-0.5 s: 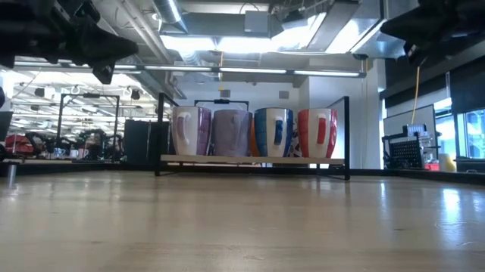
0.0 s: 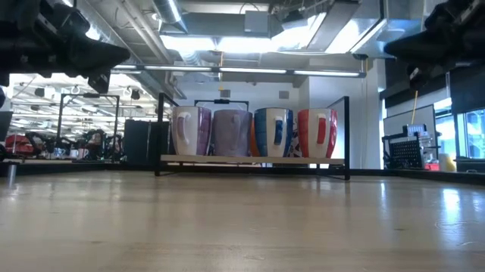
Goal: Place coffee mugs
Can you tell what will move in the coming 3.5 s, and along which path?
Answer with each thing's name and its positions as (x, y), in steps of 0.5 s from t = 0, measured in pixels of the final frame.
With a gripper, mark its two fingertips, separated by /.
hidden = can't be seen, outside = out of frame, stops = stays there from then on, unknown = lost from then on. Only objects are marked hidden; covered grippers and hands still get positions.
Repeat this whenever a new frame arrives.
robot's left gripper: (129, 55)/(129, 53) (125, 63)/(124, 62) (128, 67)/(127, 65) stops
robot's right gripper: (387, 40)/(386, 41) (383, 60)/(382, 62) stops

